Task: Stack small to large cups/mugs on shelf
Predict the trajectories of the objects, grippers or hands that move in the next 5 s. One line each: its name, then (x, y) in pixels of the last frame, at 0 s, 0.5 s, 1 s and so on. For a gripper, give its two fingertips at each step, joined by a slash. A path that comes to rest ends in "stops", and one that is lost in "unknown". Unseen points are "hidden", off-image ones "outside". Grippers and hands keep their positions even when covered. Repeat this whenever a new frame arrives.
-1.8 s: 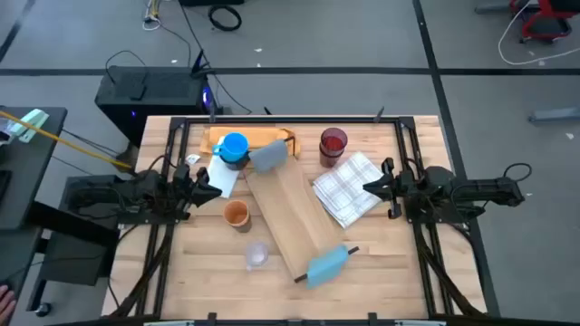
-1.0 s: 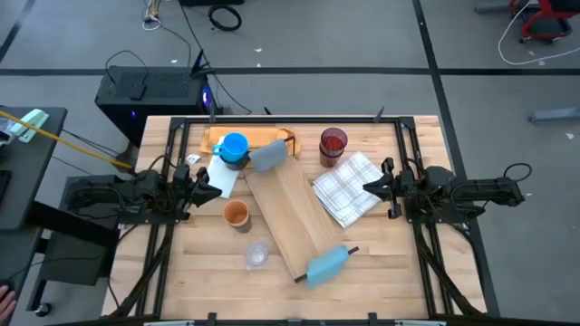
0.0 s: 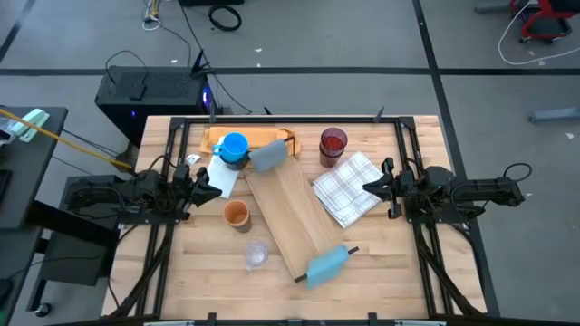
robot's left gripper: (222, 193)/(221, 195) (222, 193)/(221, 195) (222, 193)/(221, 195) (222, 193)/(221, 195) (222, 193)/(221, 195) (222, 193)/(221, 194) (222, 193)/(221, 195) (222, 193)/(221, 195) (222, 193)/(221, 195) (222, 193)/(221, 194) (210, 173)/(209, 175)
robot's right gripper: (363, 187)/(362, 185) (363, 187)/(362, 185) (363, 187)/(362, 185) (363, 187)/(362, 185) (363, 187)/(362, 185) (363, 187)/(362, 185) (363, 187)/(362, 185) (363, 187)/(362, 185) (363, 187)/(362, 185) (364, 186)/(363, 184) (393, 158)/(393, 156)

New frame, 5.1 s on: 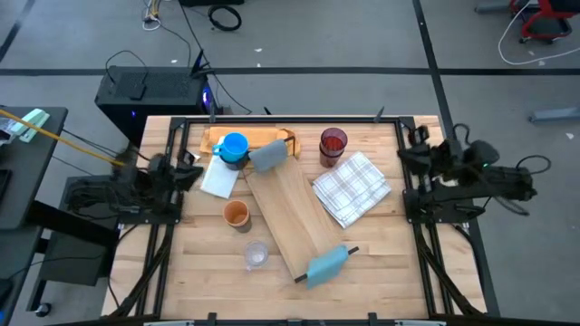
robot's left gripper: (202, 168)/(201, 170) (180, 147)/(180, 149) (204, 130)/(204, 131) (231, 139)/(231, 141) (239, 144)/(239, 145) (244, 146)/(244, 148) (244, 153)/(244, 154) stops
robot's right gripper: (397, 151)/(397, 148) (391, 111)/(391, 108) (396, 83)/(396, 80) (375, 128)/(375, 126) (367, 144)/(367, 142) (346, 151)/(346, 149) (320, 149)/(321, 147) (333, 151)/(334, 141) (331, 156)/(333, 144) (328, 160)/(329, 150) (327, 155)/(327, 154)

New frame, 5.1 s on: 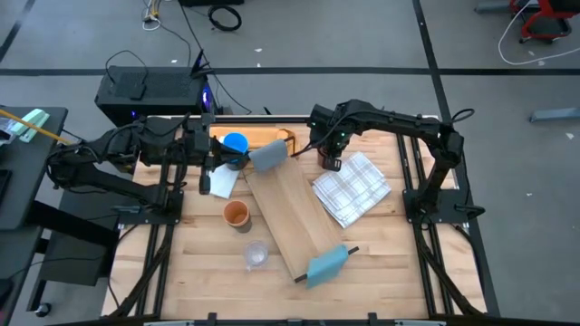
purple translucent cup: (331, 147) (331, 147) (329, 144) (328, 141) (320, 142) (307, 151) (285, 161) (269, 167) (276, 165) (288, 158) (291, 163)
robot's right gripper: (327, 155)/(327, 154) (328, 154)/(328, 154) (328, 148)/(328, 148) (331, 141)/(331, 140) (328, 137)/(328, 137) (316, 154)/(316, 154) (294, 165)/(294, 165) (279, 169)/(279, 168) (284, 167)/(284, 167) (293, 162)/(293, 161) (297, 166)/(297, 166)

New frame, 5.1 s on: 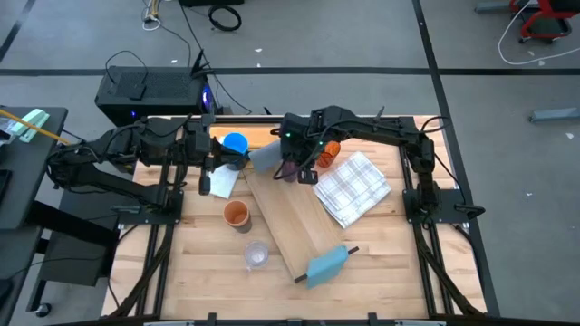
purple translucent cup: (292, 164) (280, 170) (268, 176) (267, 178) (267, 177) (269, 177) (269, 179) (268, 179) stops
robot's right gripper: (296, 167)/(296, 166) (282, 180)/(282, 180) (277, 178)/(276, 178) (273, 181)/(273, 180) (273, 177)/(273, 177) (275, 178)/(274, 177) (272, 177)/(272, 175) (268, 185)/(268, 182) (266, 182)/(266, 179) (264, 183)/(264, 177) (262, 186)/(262, 181)

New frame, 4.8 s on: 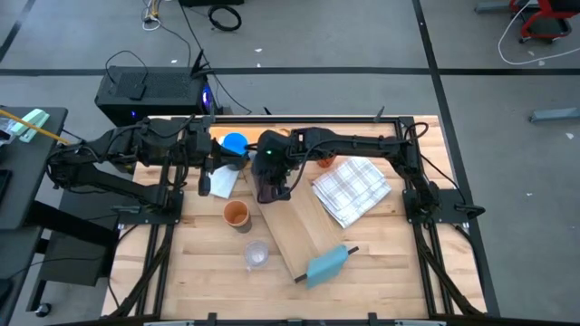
robot's left gripper: (242, 157)/(242, 159) (242, 157)/(242, 159) (242, 157)/(242, 159) (242, 157)/(242, 159) (242, 157)/(242, 159) (242, 157)/(242, 159) (240, 161)/(240, 163) (232, 175)/(233, 178) (230, 194)/(232, 205) (230, 199)/(236, 209) (232, 200)/(236, 207)
robot's right gripper: (263, 185)/(262, 179) (262, 186)/(261, 181) (262, 182)/(261, 176) (262, 183)/(261, 178) (259, 184)/(258, 176) (259, 179)/(258, 171) (303, 167)/(303, 159) (329, 159)/(330, 151) (333, 159)/(335, 151) stops

